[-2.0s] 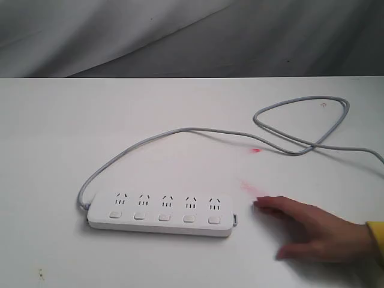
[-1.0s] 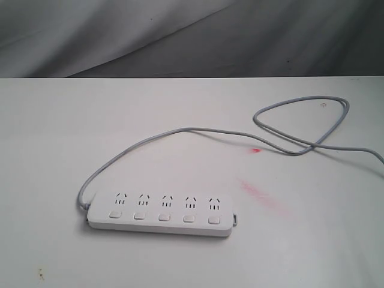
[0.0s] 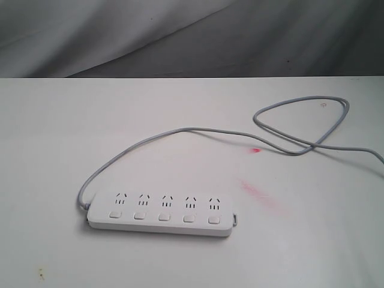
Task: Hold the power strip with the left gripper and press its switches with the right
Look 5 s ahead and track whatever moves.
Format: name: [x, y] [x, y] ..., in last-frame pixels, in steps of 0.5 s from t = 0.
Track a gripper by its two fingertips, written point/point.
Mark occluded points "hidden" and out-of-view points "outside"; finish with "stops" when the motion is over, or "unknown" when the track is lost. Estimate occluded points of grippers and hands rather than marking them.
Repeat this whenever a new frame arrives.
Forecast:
robot's left gripper: outside outside outside outside outside outside outside [13, 106]/[13, 107] [38, 161]/[38, 161] [46, 161]/[37, 207] [86, 165]/[63, 213]

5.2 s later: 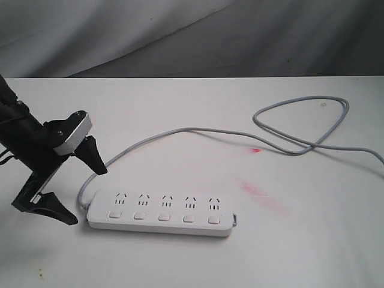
robot's left gripper: [102, 173]/[77, 221] [108, 177]/[88, 223] [113, 180]/[94, 225] [114, 184]/[96, 228] [112, 191]/[99, 223] stops
robot's right gripper: outside outside outside outside outside outside outside outside outside outside [335, 62]/[335, 62]

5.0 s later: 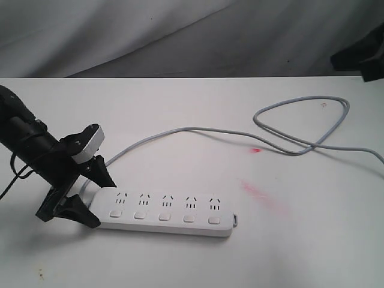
robot's right gripper: [335, 62]/[335, 62] [270, 87]/[286, 67] [206, 110]/[237, 79] [144, 173]/[161, 132] [116, 198]/[133, 154] [112, 205]/[131, 161] [113, 210]/[133, 167] [116, 214]/[135, 171] [115, 216]/[135, 175] [109, 191]/[127, 145] [130, 204]/[146, 159]

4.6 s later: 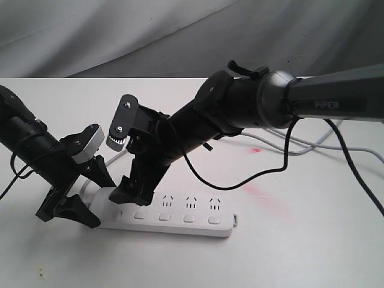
robot's right gripper: [115, 198]/[131, 152] [130, 203]/[146, 159] [133, 212]/[149, 168] [141, 219]/[160, 176] [138, 215]/[157, 172] [138, 203]/[157, 159] [138, 214]/[157, 171] [137, 217]/[158, 175] [145, 217]/[166, 177] [151, 213]/[171, 172] [151, 216]/[171, 175]

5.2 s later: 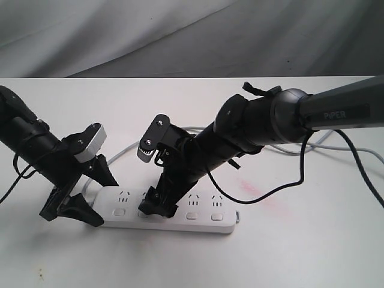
robot's right gripper: [150, 217]/[170, 176] [145, 221]/[166, 179] [153, 179]/[171, 135] [163, 216]/[179, 173] [164, 211]/[181, 169] [165, 210]/[182, 167] [164, 216]/[183, 176] [169, 217]/[189, 177] [172, 178]/[191, 135] [185, 202]/[202, 159] [187, 215]/[204, 172]

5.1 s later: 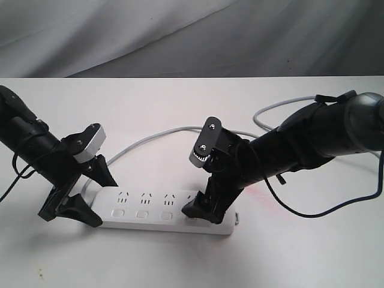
robot's right gripper: [188, 213]/[205, 171] [186, 216]/[205, 176] [193, 216]/[212, 177] [196, 217]/[215, 179] [187, 217]/[207, 178] [210, 161]/[230, 122] [218, 211]/[236, 173] [218, 219]/[236, 181] [214, 218]/[234, 182] [218, 218]/[239, 185] [217, 189]/[240, 152]

